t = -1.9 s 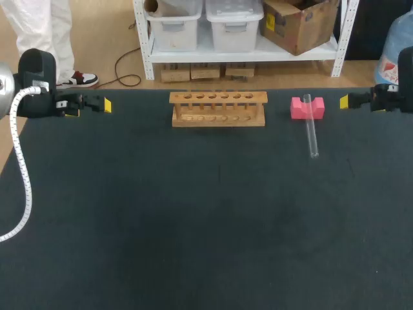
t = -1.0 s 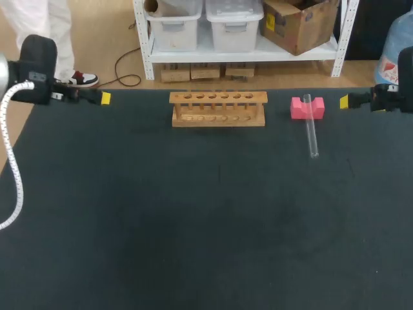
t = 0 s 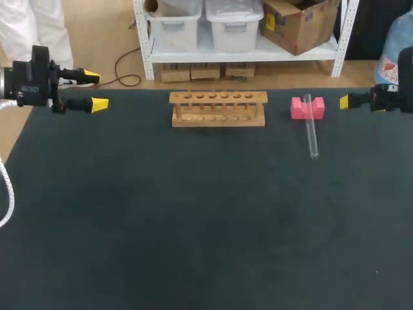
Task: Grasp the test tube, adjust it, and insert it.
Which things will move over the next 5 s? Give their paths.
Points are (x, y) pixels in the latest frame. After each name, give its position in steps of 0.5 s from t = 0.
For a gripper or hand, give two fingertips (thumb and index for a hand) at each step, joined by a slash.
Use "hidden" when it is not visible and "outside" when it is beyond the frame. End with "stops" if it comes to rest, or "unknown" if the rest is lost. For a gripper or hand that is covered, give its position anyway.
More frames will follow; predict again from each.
hand on the left: outside outside (82, 4)/(73, 6) (87, 4)/(80, 6) (58, 2)/(55, 11) (33, 7)/(33, 17) (20, 14)/(22, 27) (10, 19)/(14, 32) (6, 22)/(10, 34) (4, 23)/(8, 35) (2, 23)/(7, 35)
robot's left gripper: (100, 80)/(106, 102) (110, 82)/(116, 102) stops
robot's right gripper: (342, 104)/(371, 106) (342, 104)/(371, 106) (342, 104)/(371, 106) (341, 106)/(370, 105) (326, 105)/(356, 101) (309, 107)/(341, 102) (304, 116)/(337, 111) (300, 122)/(333, 117) (297, 126)/(331, 120) (295, 130)/(330, 127) (294, 133)/(328, 130)

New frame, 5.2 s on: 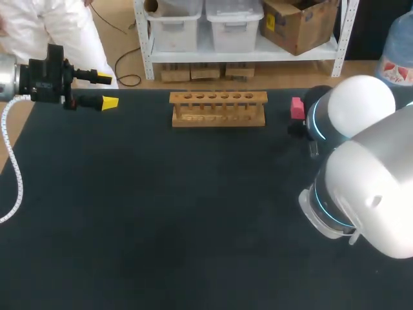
clear glass test tube: (311, 126) (312, 125) (310, 119) (308, 113) (284, 105) (257, 103) (247, 104) (243, 106) (240, 108) stops
robot's right gripper: (300, 132)/(323, 130) (308, 132)/(320, 131) (311, 132)/(319, 131) (307, 121)/(315, 120) (278, 111)/(287, 111) (251, 111)/(259, 111) (242, 111)/(250, 111) (238, 113)/(246, 113) (237, 117)/(245, 117) (236, 119)/(244, 119) (236, 121)/(244, 120)

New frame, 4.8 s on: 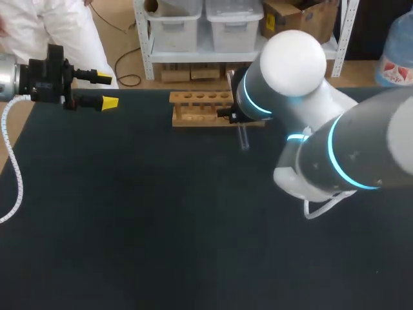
clear glass test tube: (238, 110) (239, 110) (244, 104) (249, 100) (254, 97) stops
hand on the left: (2, 23)/(6, 35) (3, 23)/(7, 35) (4, 23)/(9, 34) (6, 26)/(11, 38) (17, 29)/(22, 42) (67, 28)/(74, 46) (164, 36)/(170, 57) (253, 80)/(253, 115) (214, 70)/(210, 109) (23, 45)/(19, 59) outside
hand on the right: (85, 5)/(90, 3) (85, 5)/(90, 3) (87, 4)/(91, 2) (89, 6)/(93, 8) (98, 11)/(101, 17) (129, 28)/(133, 34) (160, 43)/(165, 49) (183, 37)/(189, 42) (176, 37)/(182, 43) (131, 53)/(139, 64) outside
robot's right gripper: (236, 120)/(244, 119) (237, 121)/(245, 120) (241, 115)/(250, 114) (247, 110)/(256, 109) (251, 106)/(260, 105) stops

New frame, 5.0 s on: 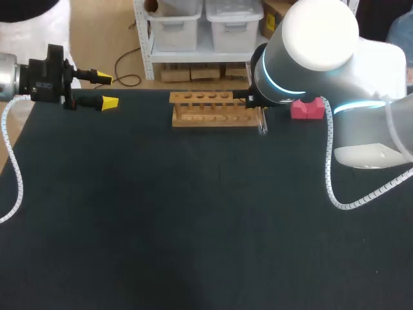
clear glass test tube: (256, 98) (251, 99) (242, 98) (241, 98) (240, 102) (240, 101) (243, 95) (252, 93) stops
hand on the left: outside outside outside outside outside outside outside (11, 6)/(2, 10) (50, 37)/(45, 57) (184, 46)/(186, 84) (241, 74)/(247, 114)
hand on the right: outside outside outside outside outside outside outside outside (105, 23)/(110, 30) (167, 47)/(175, 52) (178, 39)/(185, 44)
robot's right gripper: (254, 105)/(262, 105) (250, 107)/(258, 106) (241, 107)/(249, 107) (239, 109)/(247, 108) (238, 112)/(246, 111) (237, 113)/(245, 112) (240, 106)/(248, 106) (248, 101)/(257, 101) stops

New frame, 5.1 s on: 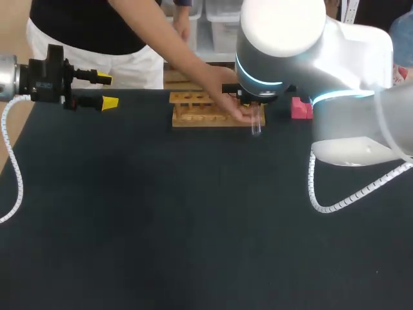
clear glass test tube: (254, 95) (254, 95) (252, 96) (250, 97) (244, 98) (240, 99) (239, 99) (240, 100) (239, 103) (239, 104) (243, 94)
hand on the left: (248, 81)/(256, 120) (232, 60)/(228, 113) outside outside (37, 6)/(32, 17) outside outside outside outside outside outside
hand on the right: (177, 36)/(185, 41) (174, 50)/(184, 55) (122, 32)/(130, 37) (70, 13)/(76, 19) outside outside outside outside outside outside outside
robot's right gripper: (251, 102)/(260, 102) (251, 102)/(260, 102) (251, 102)/(260, 102) (249, 104)/(258, 104) (240, 108)/(249, 108) (238, 112)/(247, 111) (237, 112)/(245, 112) (237, 114)/(246, 114) (236, 117)/(244, 117) (236, 118)/(244, 117) (240, 107)/(249, 107)

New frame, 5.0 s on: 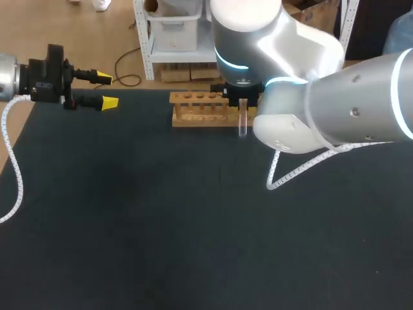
clear glass test tube: (243, 94) (251, 88) (256, 89) (257, 90) (256, 87) (253, 70) (252, 55) (250, 39) stops
robot's right gripper: (240, 107)/(249, 107) (248, 98)/(257, 98) (253, 96)/(262, 96) (253, 96)/(262, 97) (253, 96)/(262, 97) (250, 87)/(259, 87) (247, 74)/(256, 76) (242, 60)/(251, 61) (242, 57)/(251, 58) (240, 57)/(249, 58) (240, 60)/(249, 61)

